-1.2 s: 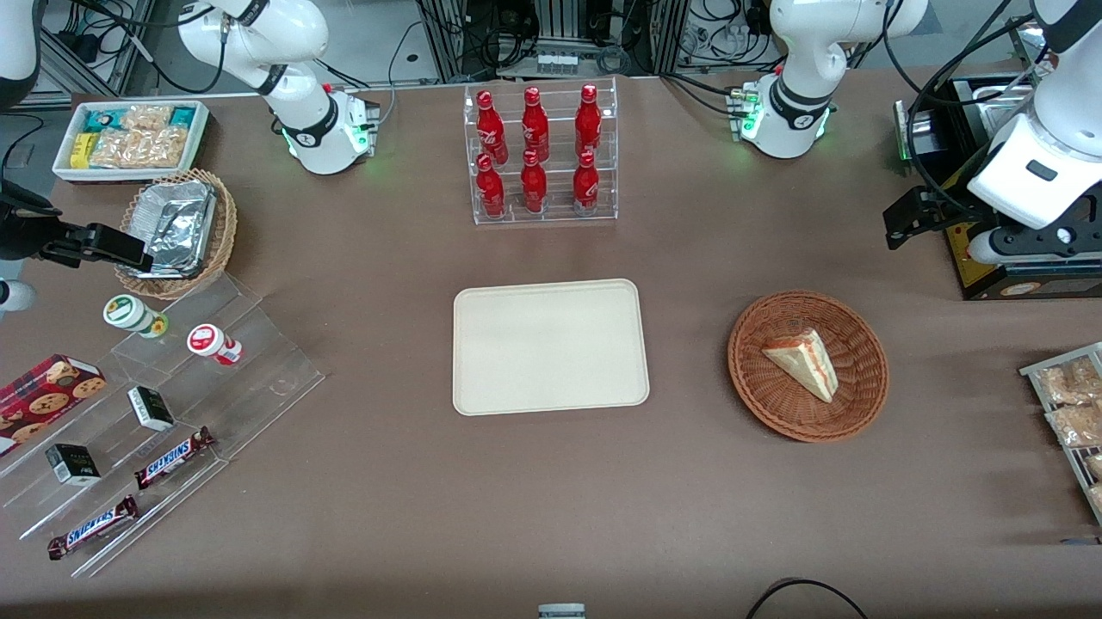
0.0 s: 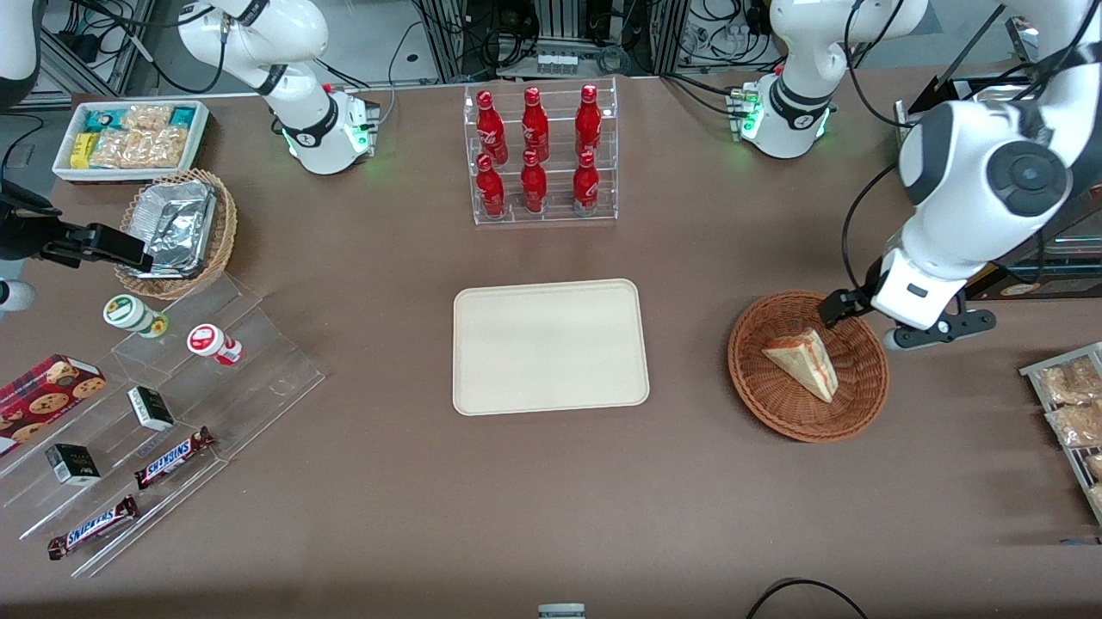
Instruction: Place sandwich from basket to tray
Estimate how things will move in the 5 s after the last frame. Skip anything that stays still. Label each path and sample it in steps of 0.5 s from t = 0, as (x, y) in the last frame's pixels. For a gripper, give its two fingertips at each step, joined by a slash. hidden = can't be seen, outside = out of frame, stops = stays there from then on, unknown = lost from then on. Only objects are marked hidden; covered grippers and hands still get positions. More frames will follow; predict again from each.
triangular sandwich: (804, 363) (804, 363) (804, 363) (804, 366) (806, 371) (776, 359) (686, 341) (596, 342) (554, 350) stops
gripper: (829, 323)/(883, 310) (809, 337)/(849, 313) (796, 351)/(831, 325) (788, 357)/(819, 334) (799, 357)/(809, 349) (816, 331)/(823, 327) (678, 304)/(686, 301) (579, 307)/(587, 306) (545, 322)/(552, 321) (543, 323)/(550, 323) (533, 324)/(557, 324)

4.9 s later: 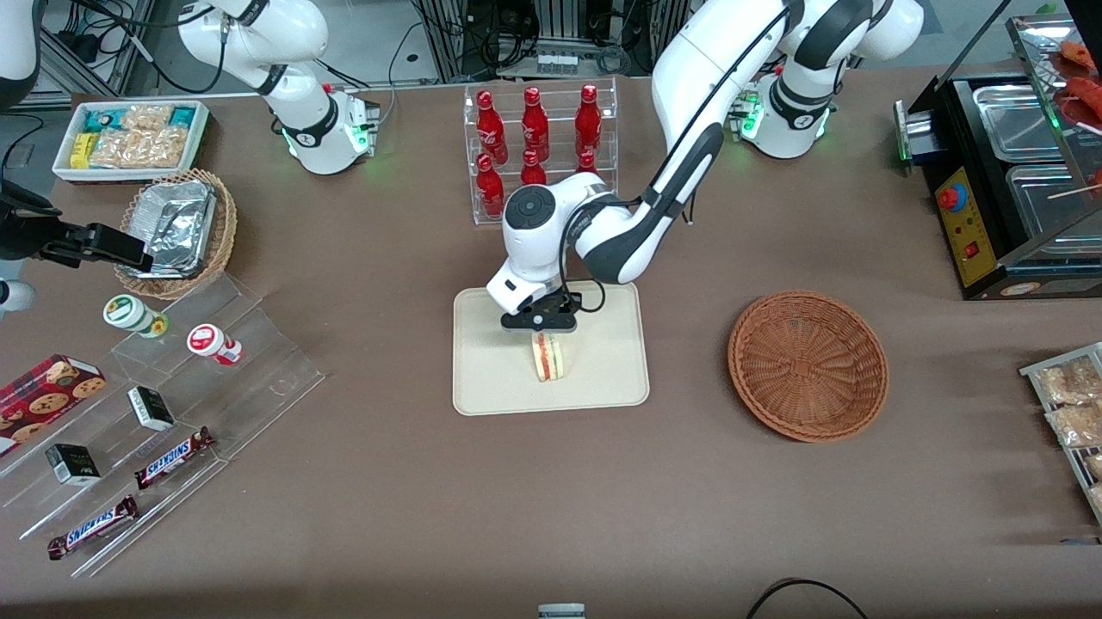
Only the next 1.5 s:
gripper: (539, 323)/(555, 323) (536, 334)/(587, 329) (684, 335)/(743, 314) (814, 304)/(879, 294)

